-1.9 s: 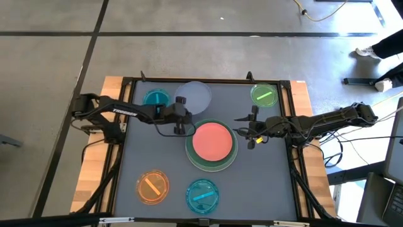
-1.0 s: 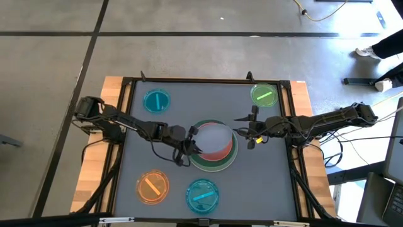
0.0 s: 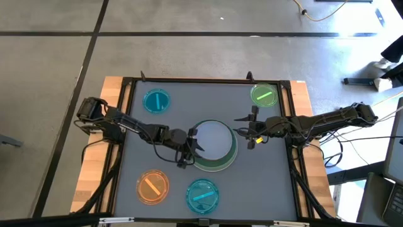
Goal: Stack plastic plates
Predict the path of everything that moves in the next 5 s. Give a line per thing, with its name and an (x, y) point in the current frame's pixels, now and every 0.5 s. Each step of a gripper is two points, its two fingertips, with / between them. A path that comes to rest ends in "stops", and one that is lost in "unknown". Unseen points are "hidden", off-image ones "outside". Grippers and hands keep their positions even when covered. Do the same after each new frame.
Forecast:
translucent green plate: (264, 95) (264, 95) (264, 95) (264, 95) (265, 95) (265, 95) (253, 96) (230, 110) (216, 129) (214, 139) (213, 138)
robot's left gripper: (204, 152)/(202, 157) (202, 158)/(201, 164) (202, 157)/(201, 163) (203, 157)/(201, 163) (203, 156)/(201, 162) (202, 156)/(201, 162) (202, 156)/(201, 162) (202, 156)/(201, 162) (192, 144)/(193, 151) (186, 141)/(186, 147) (181, 132)/(182, 137)
robot's right gripper: (233, 129)/(234, 121) (237, 118)/(240, 111) (251, 101)/(256, 96) (253, 102)/(258, 98) (254, 103)/(259, 100) (256, 103)/(257, 102) (248, 101)/(248, 101) (230, 117)/(230, 117) (222, 145)/(222, 145) (220, 151)/(220, 150) (218, 149)/(217, 143)

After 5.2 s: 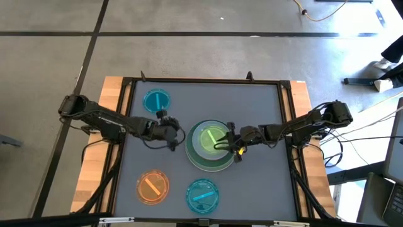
translucent teal plate: (157, 101) (157, 101) (157, 101) (157, 101) (157, 101) (156, 100) (181, 107) (203, 122) (213, 138) stops
robot's left gripper: (178, 123)/(180, 129) (168, 108)/(171, 112) (166, 108)/(170, 111) (164, 105)/(167, 108) (163, 108)/(166, 112) (165, 110)/(165, 110) (180, 113)/(180, 113) (200, 135)/(200, 136) (208, 151)/(208, 151) (208, 147)/(208, 151) (186, 152)/(185, 157)
robot's right gripper: (218, 148)/(217, 142) (218, 148)/(217, 142) (218, 148)/(217, 142) (218, 148)/(217, 142) (218, 147)/(217, 141) (218, 145)/(217, 139) (218, 143)/(218, 137) (224, 141)/(224, 134) (233, 137)/(233, 131) stops

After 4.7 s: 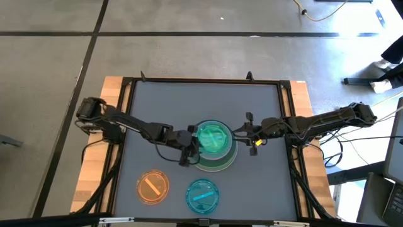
translucent orange plate: (152, 187) (152, 187) (152, 187) (154, 187) (164, 181) (183, 166) (202, 151) (213, 138) (214, 143) stops
robot's left gripper: (204, 147)/(203, 152) (175, 156)/(175, 161) (160, 168)/(160, 173) (161, 171)/(162, 175) (162, 173)/(162, 173) (174, 165)/(174, 165) (195, 137)/(195, 137) (205, 126)/(205, 126) (206, 129)/(207, 131) (201, 144)/(201, 149) (193, 170)/(192, 175)

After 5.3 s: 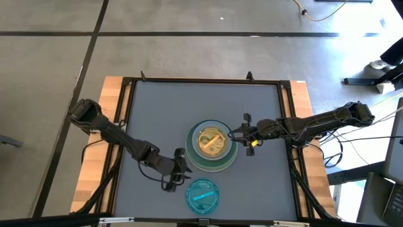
translucent teal plate: (202, 196) (202, 196) (202, 196) (203, 196) (203, 195) (206, 190) (212, 159) (215, 140) (213, 142) stops
robot's left gripper: (192, 173)/(191, 178) (188, 179)/(189, 183) (189, 183)/(190, 186) (192, 185)/(193, 188) (194, 185)/(194, 185) (199, 177)/(199, 177) (207, 146)/(207, 146) (206, 129)/(206, 129) (203, 130)/(204, 133) (198, 129)/(199, 132) (190, 134)/(190, 135)
robot's right gripper: (231, 139)/(230, 133) (231, 139)/(230, 133) (231, 139)/(230, 133) (230, 140)/(230, 134) (230, 139)/(230, 133) (230, 135)/(230, 129) (231, 131)/(232, 124) (237, 126)/(238, 120) (235, 129)/(236, 122) (235, 130)/(236, 123) (235, 136)/(234, 130)

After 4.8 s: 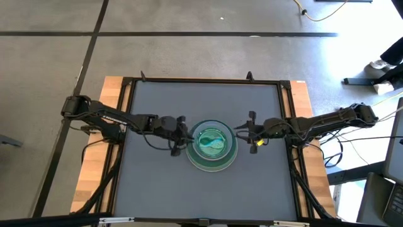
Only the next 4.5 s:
robot's left gripper: (194, 139)/(194, 142) (179, 127)/(179, 128) (169, 127)/(169, 127) (166, 126)/(166, 126) (161, 126)/(161, 126) stops
robot's right gripper: (234, 135)/(234, 129) (239, 131)/(239, 130) (244, 130)/(244, 129) (244, 130)/(244, 130) (251, 128)/(251, 127) stops

